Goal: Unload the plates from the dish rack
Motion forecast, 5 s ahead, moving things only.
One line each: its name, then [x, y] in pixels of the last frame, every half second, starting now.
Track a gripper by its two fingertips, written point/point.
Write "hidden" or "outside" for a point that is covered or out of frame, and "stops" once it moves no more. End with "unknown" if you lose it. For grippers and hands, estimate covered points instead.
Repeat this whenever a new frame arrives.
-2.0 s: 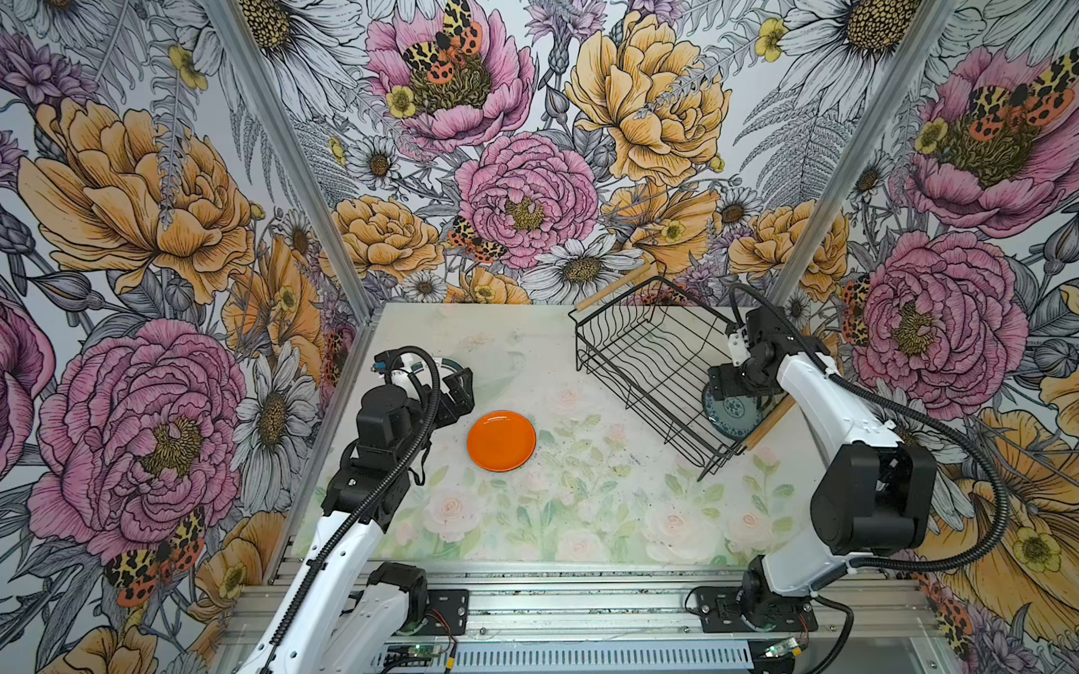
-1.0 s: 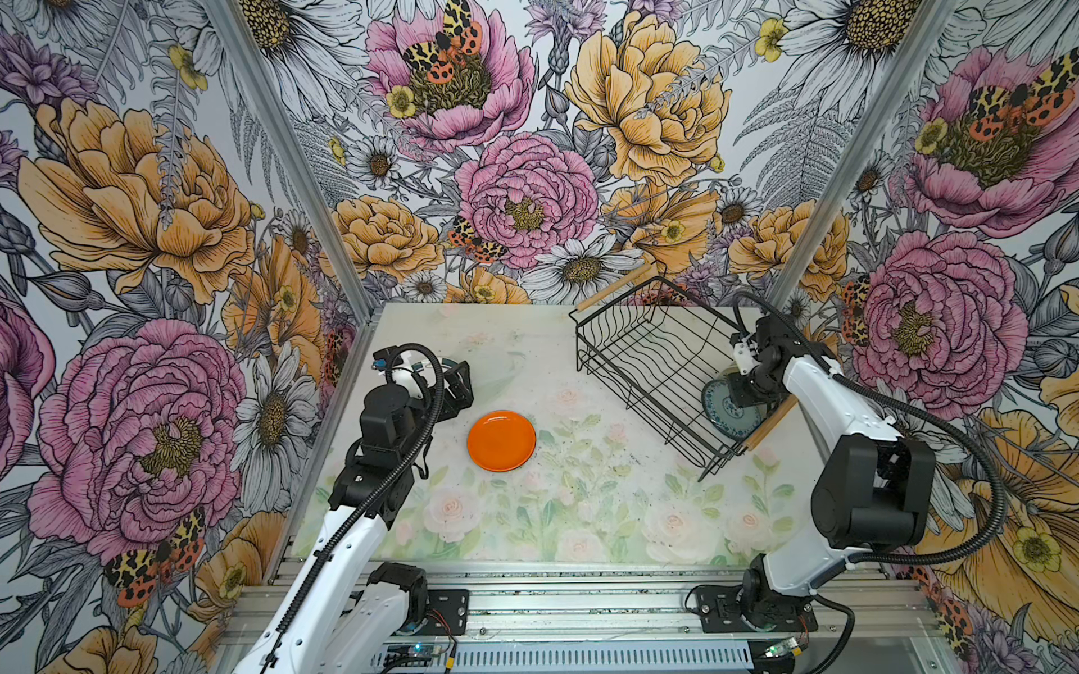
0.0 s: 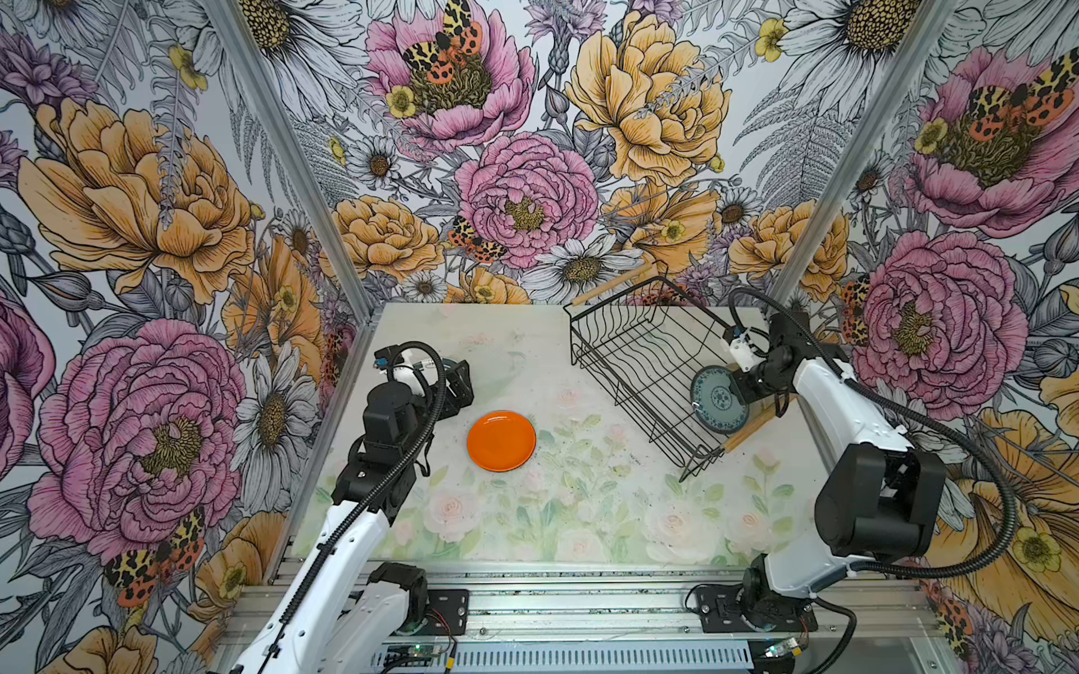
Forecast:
blue patterned plate: [720, 399] [729, 306] [648, 289] [583, 309] [549, 342] [526, 359] [522, 359] [522, 360] [501, 360] [462, 368] [455, 395]
robot's left gripper: [427, 378]/[466, 364] [417, 393]/[454, 369] [435, 398]/[472, 377] [454, 387]/[489, 372] [480, 383]/[509, 370] [502, 374]/[520, 365] [512, 368]/[517, 365] [514, 365]/[516, 364] [489, 355]/[492, 354] [446, 376]/[449, 374] [443, 405]/[446, 402]
robot's right gripper: [732, 389]/[735, 388] [751, 305]/[755, 304] [661, 297]/[662, 298] [599, 310]/[600, 311] [565, 348]/[567, 350] [542, 359]/[543, 361] [538, 362]/[540, 364] [534, 357]/[541, 366] [565, 351]/[593, 351] [669, 331]/[722, 323] [685, 344]/[737, 336]

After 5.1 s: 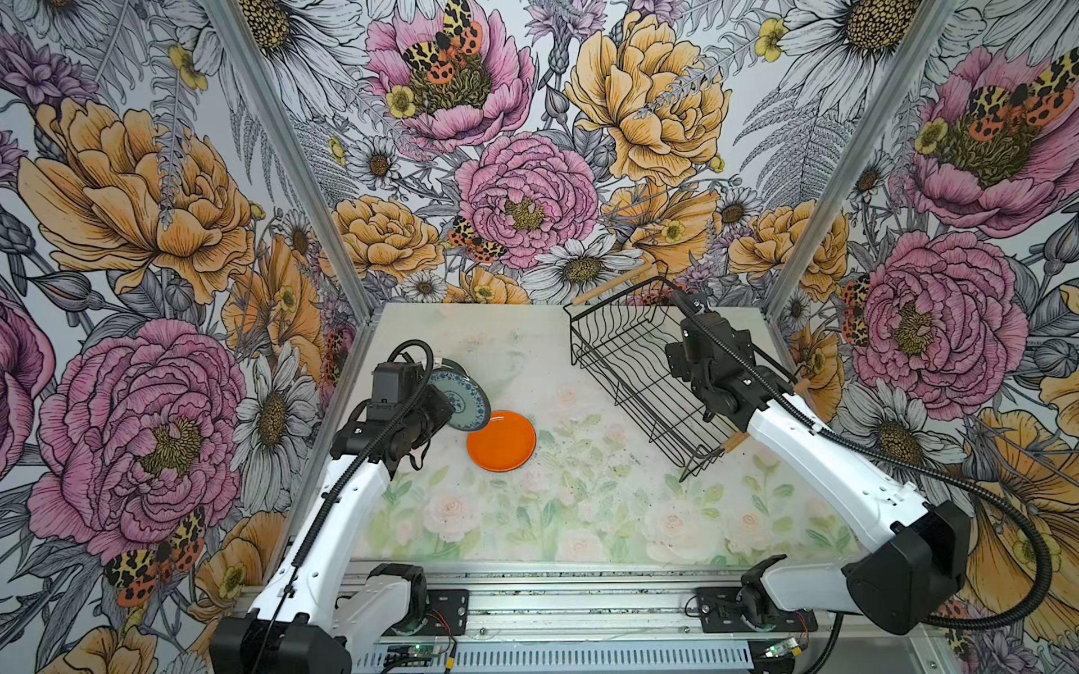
blue patterned plate: [457, 399] [472, 423] [482, 435] [488, 436] [491, 437] [496, 438] stops
robot's left gripper: [445, 407]/[448, 405] [462, 431]/[465, 428] [471, 442]/[474, 440] [478, 442]/[480, 440] [481, 443]/[484, 440] [481, 448]/[490, 439] [477, 455]/[490, 442] stops
robot's right gripper: [684, 346]/[735, 337] [677, 348]/[726, 337] [666, 351]/[714, 339] stops

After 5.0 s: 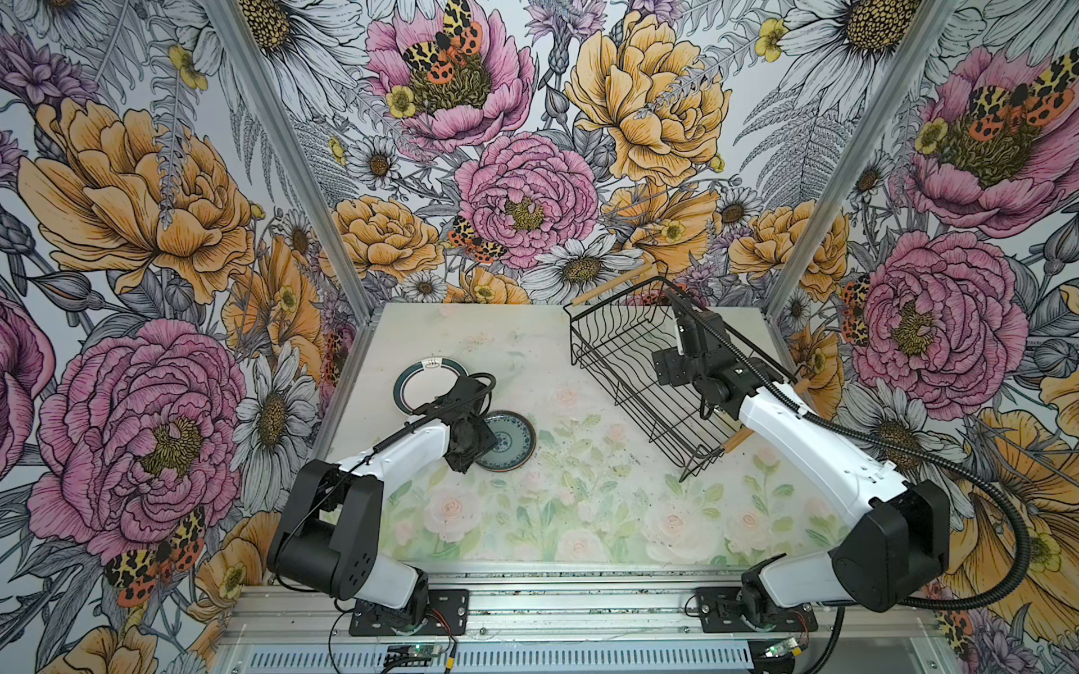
pale yellow plate with small motifs: hidden hidden hidden [738, 396] [738, 396] [738, 396] [738, 396] [738, 398] [738, 399] [735, 395] [731, 351]
robot's left gripper: [470, 458]/[489, 444] [471, 457]/[491, 443] [472, 457]/[493, 443] [476, 451]/[497, 438] [454, 440]/[480, 422] [427, 424]/[457, 404] [421, 415]/[456, 391] [419, 410]/[455, 385] [414, 404]/[449, 378] [412, 400]/[446, 372] [408, 392]/[442, 365]
robot's right gripper: [663, 358]/[710, 346] [664, 359]/[711, 347] [664, 361]/[710, 349] [665, 361]/[711, 349] [700, 357]/[747, 356] [712, 375]/[758, 374] [722, 385]/[762, 384] [731, 391]/[758, 390] [744, 396]/[759, 394] [749, 394]/[755, 392] [747, 371]/[751, 369]

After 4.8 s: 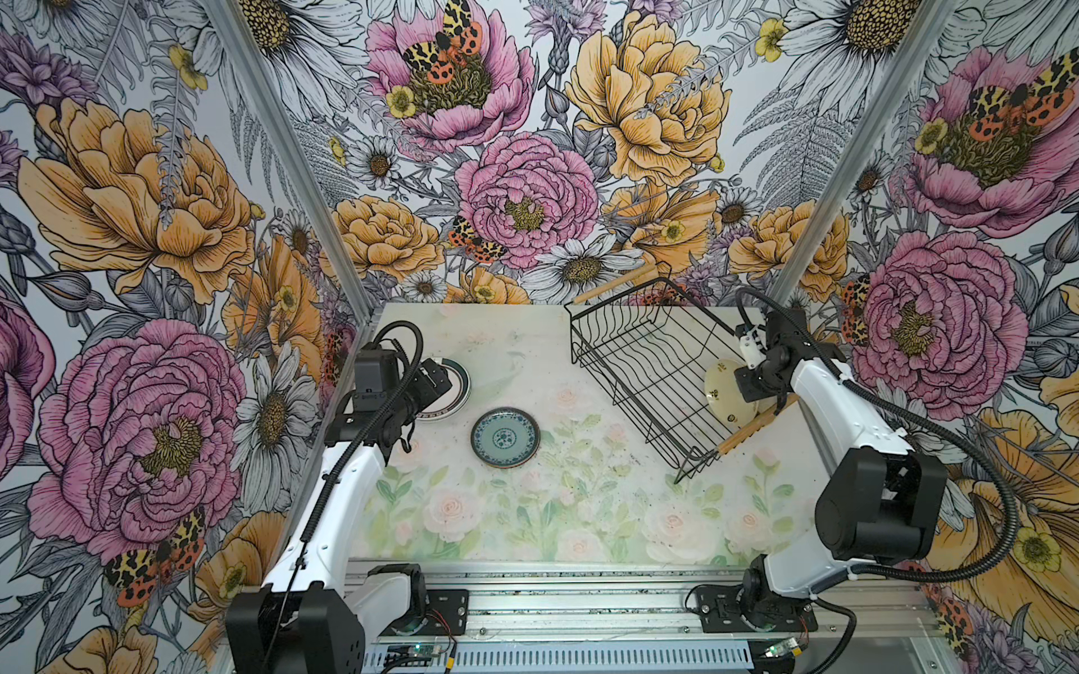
pale yellow plate with small motifs: [732, 391] [730, 305] [669, 312] [608, 318] [557, 327] [545, 333] [539, 331] [531, 339] [486, 357] [490, 385] [495, 412]
robot's left gripper: [410, 397]/[444, 371] [428, 387]/[464, 364] [439, 380]/[474, 358] [463, 363]/[493, 345] [505, 360]/[527, 344] [516, 347]/[526, 339] [522, 345]/[523, 343] [512, 345]/[513, 344] [466, 369]/[467, 367] [468, 414]/[470, 412] [477, 428]/[479, 425]
robot's right gripper: [748, 387]/[751, 386] [752, 306]/[755, 305] [668, 282]/[671, 282] [607, 319]/[608, 321] [573, 340]/[573, 342] [561, 344]/[562, 346] [554, 346]/[555, 348] [546, 327]/[553, 340] [561, 323]/[594, 325] [620, 315]/[666, 313] [621, 325]/[666, 323]

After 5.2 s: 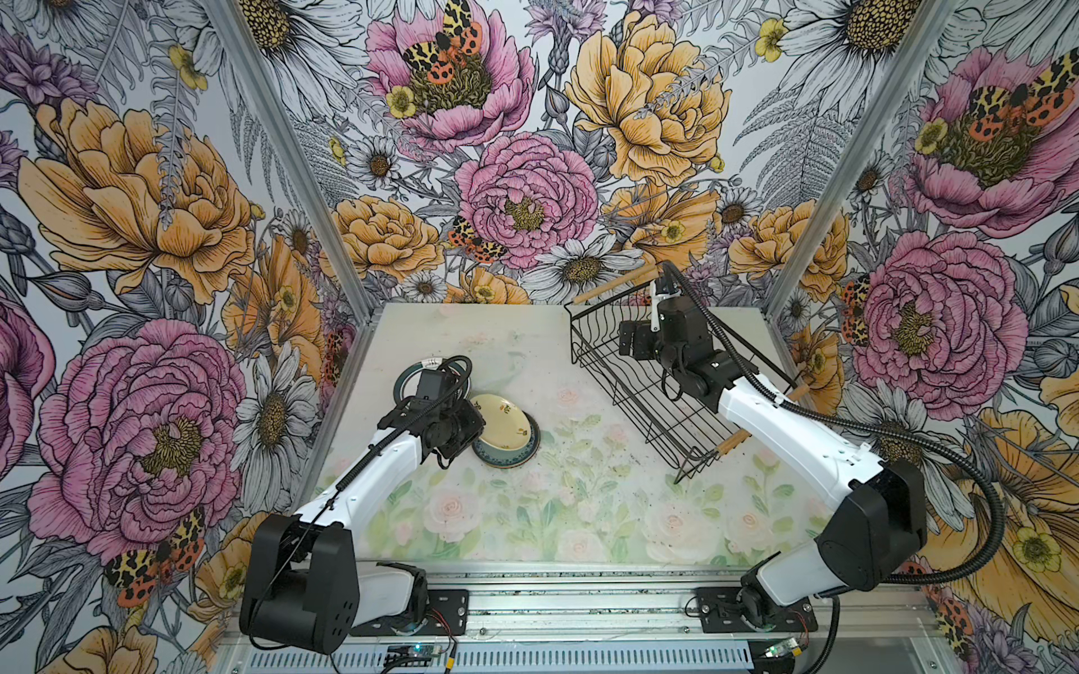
robot's left gripper: [480, 430]/[482, 428] [483, 433]/[486, 430] [481, 438]/[489, 430] [478, 442]/[489, 432] [476, 446]/[489, 434] [475, 446]/[494, 431] [474, 448]/[497, 432] [461, 441]/[492, 423] [439, 421]/[479, 399] [431, 408]/[470, 386] [418, 405]/[456, 380]
robot's right gripper: [622, 325]/[667, 323] [625, 325]/[670, 324] [627, 325]/[672, 324] [651, 328]/[697, 328] [688, 345]/[735, 346] [685, 352]/[732, 353] [683, 353]/[729, 353] [700, 355]/[746, 351] [735, 369]/[782, 360] [738, 379]/[777, 371] [745, 386]/[774, 380]

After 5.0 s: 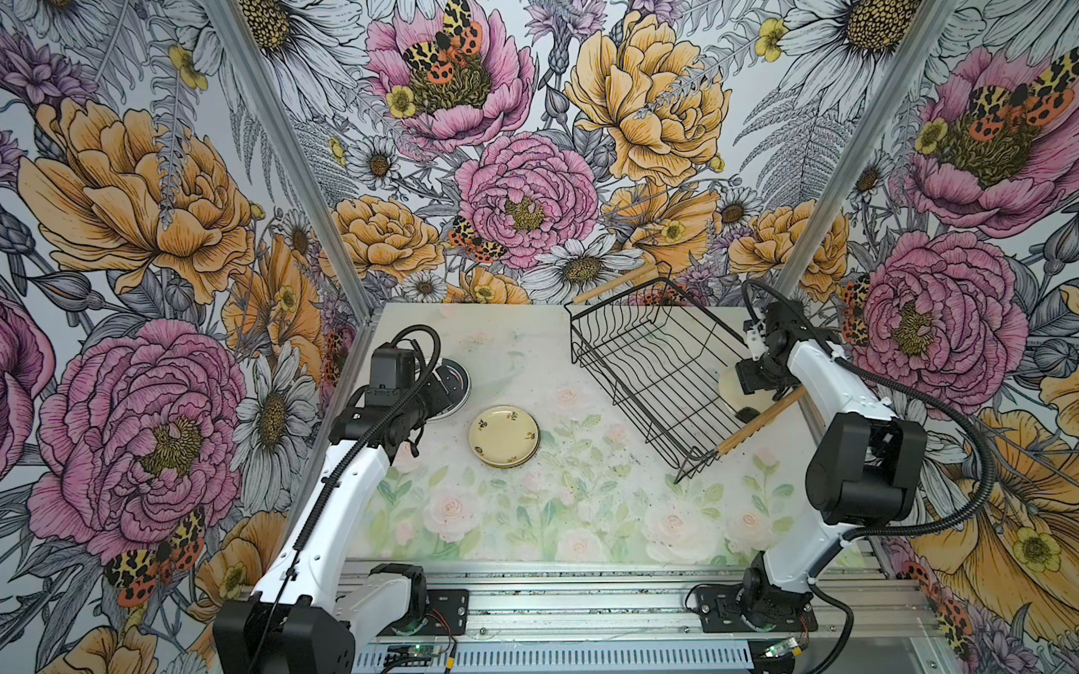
cream plate with dark patch: [747, 394] [748, 393] [748, 392] [749, 381] [744, 349] [723, 280] [695, 278] [653, 303] [592, 331] [540, 355] [513, 368]
robot's left gripper: [418, 405]/[456, 380] [414, 404]/[451, 378] [411, 403]/[447, 377] [412, 403]/[448, 378] [413, 402]/[447, 374] [430, 401]/[468, 379] [422, 402]/[461, 381] [450, 410]/[486, 392] [472, 398]/[507, 380] [481, 388]/[510, 369] [476, 382]/[493, 368]
robot's right gripper: [745, 386]/[774, 380] [749, 395]/[770, 388] [753, 393]/[766, 389] [758, 390]/[761, 389] [764, 341]/[768, 340] [740, 262]/[745, 261] [701, 285]/[704, 285] [665, 311]/[666, 312] [595, 341]/[596, 343] [538, 365]/[539, 367] [519, 377]/[521, 379]

